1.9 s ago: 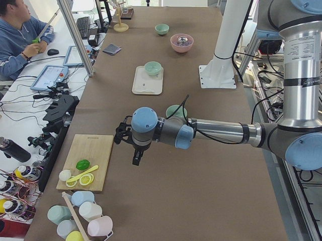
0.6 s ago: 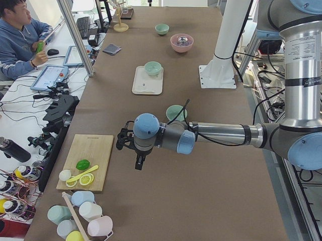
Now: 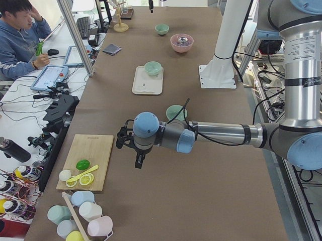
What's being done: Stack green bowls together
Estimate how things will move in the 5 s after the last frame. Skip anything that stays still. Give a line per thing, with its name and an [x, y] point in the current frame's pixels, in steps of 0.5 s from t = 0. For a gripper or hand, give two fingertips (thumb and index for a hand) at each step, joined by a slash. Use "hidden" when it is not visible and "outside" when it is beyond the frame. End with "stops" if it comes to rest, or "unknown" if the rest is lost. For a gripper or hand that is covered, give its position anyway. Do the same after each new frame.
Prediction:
green bowl: [162, 29] [162, 29] [162, 29] [162, 29] [158, 28] [154, 28] [151, 40] [148, 51] [148, 60] [151, 63] [153, 66]
hand on the right: [30, 13]/[29, 7] [32, 15]/[32, 9] [34, 17]/[34, 12] [34, 17]/[34, 12] [34, 16]/[34, 12] [34, 16]/[33, 12] [35, 27]/[33, 26] [36, 38]/[33, 40] [37, 43]/[34, 47] stops
robot's left gripper: [140, 163]/[144, 146] [139, 163]/[144, 145] [139, 162]/[144, 145] [138, 162]/[143, 144] [137, 161]/[142, 143] [141, 147]/[143, 130] [156, 126]/[156, 112] [168, 124]/[167, 112] [170, 123]/[169, 111] [172, 125]/[171, 113] [175, 123]/[175, 114]
robot's right gripper: [153, 12]/[152, 9] [158, 20]/[156, 17] [160, 24]/[159, 20] [162, 26]/[161, 23] [162, 27]/[162, 25] [156, 25]/[155, 25] [146, 33]/[146, 32] [149, 48]/[149, 48] [151, 56]/[151, 56] [151, 57]/[153, 55] [147, 49]/[150, 45]

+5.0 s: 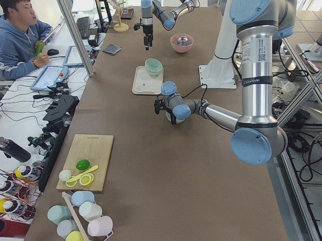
green bowl: [177, 114] [170, 98] [164, 84] [159, 73] [154, 63] stops
hand on the left: [45, 53]/[47, 55] [45, 53]/[47, 55] [45, 53]/[47, 55] [45, 53]/[47, 55] [44, 52]/[47, 54] [42, 48]/[46, 51] [39, 43]/[45, 48] [40, 46]/[44, 49] [39, 48]/[43, 50] [35, 47]/[41, 49] [32, 46]/[40, 48]
robot's left gripper: [175, 123]/[175, 114] [172, 108]/[172, 108] [162, 76]/[162, 75] [158, 67]/[158, 67] [157, 67]/[157, 66] [154, 70]/[154, 63] [140, 88]/[141, 76] [134, 132]/[140, 119] [139, 167]/[147, 153] [143, 172]/[150, 157] [143, 171]/[149, 155]
robot's right gripper: [147, 49]/[150, 46] [143, 37]/[146, 35] [143, 29]/[145, 26] [146, 26]/[147, 23] [146, 25]/[147, 22] [146, 25]/[147, 22] [147, 22]/[148, 19] [151, 15]/[150, 12] [155, 11]/[153, 7] stops

